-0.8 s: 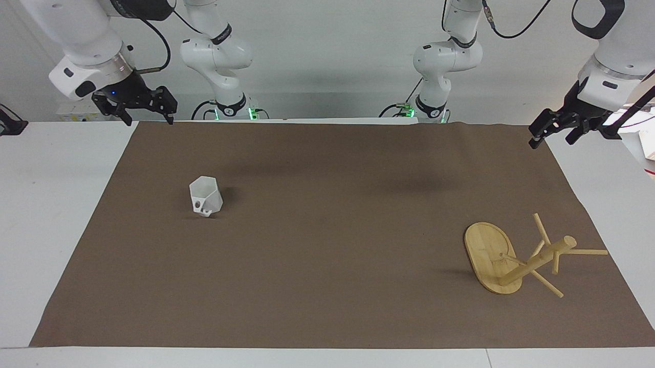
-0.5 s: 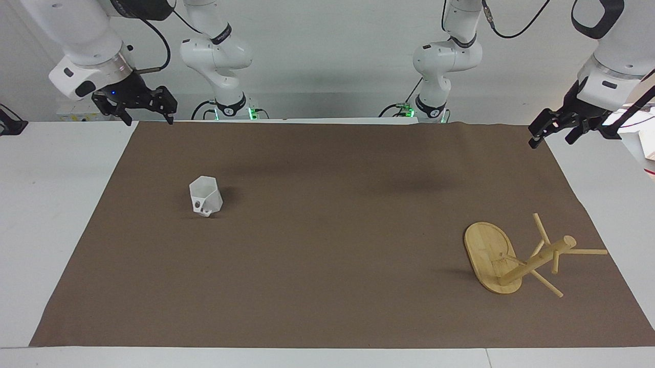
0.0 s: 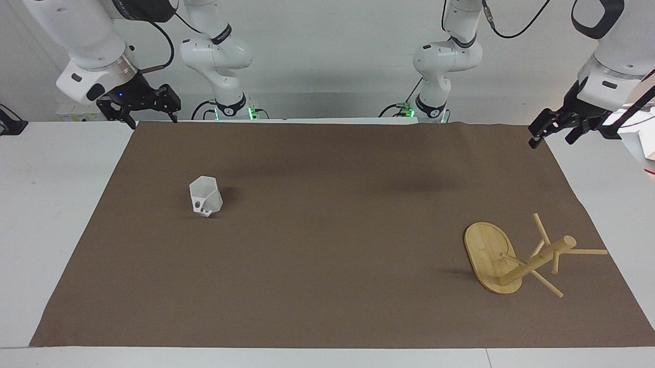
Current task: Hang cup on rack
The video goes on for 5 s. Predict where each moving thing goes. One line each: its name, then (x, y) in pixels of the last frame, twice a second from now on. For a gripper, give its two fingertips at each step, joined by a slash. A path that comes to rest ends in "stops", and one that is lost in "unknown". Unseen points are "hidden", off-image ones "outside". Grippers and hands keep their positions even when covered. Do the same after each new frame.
white faceted cup: (206, 196) (206, 196) (206, 196) (206, 196) (206, 196) (206, 195) (216, 194) (254, 191) (336, 173) (353, 171) (355, 171)
robot's left gripper: (535, 145)/(569, 140) (535, 145)/(569, 141) (532, 145)/(567, 141) (531, 146)/(565, 142) (528, 146)/(562, 142) (525, 146)/(560, 143) (522, 144)/(556, 141) (512, 155)/(544, 150) (409, 172)/(439, 167) (377, 165)/(407, 163) (363, 175)/(386, 172)
robot's right gripper: (136, 126)/(174, 120) (119, 160)/(147, 135) (138, 205)/(150, 177) (194, 208)/(200, 184) (202, 209)/(208, 185) (210, 210)/(214, 186) (220, 207)/(223, 184) (257, 207)/(258, 185) (340, 191)/(344, 167) (357, 187)/(363, 165) (356, 189)/(362, 166)

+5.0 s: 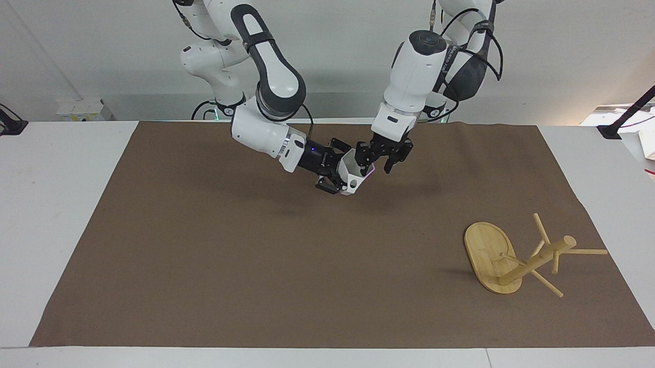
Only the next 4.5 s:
white faceted cup: (355, 171) (355, 172) (357, 173) (403, 196) (444, 222) (478, 245) (486, 251) (500, 251) (505, 269) (505, 264)
robot's left gripper: (363, 175)/(384, 173) (366, 175)/(368, 175) (368, 176)/(371, 176) (417, 195)/(418, 195) (461, 227)/(462, 227) (487, 240)/(488, 239) (494, 245)/(495, 244) (507, 245)/(508, 244) (522, 247)/(528, 241) (499, 209)/(520, 198)
robot's right gripper: (356, 189)/(362, 166) (357, 189)/(363, 167) (359, 190)/(366, 168) (349, 189)/(357, 160) (275, 198)/(281, 168) (190, 188)/(208, 159) (159, 147)/(191, 127) (141, 126)/(180, 120) stops

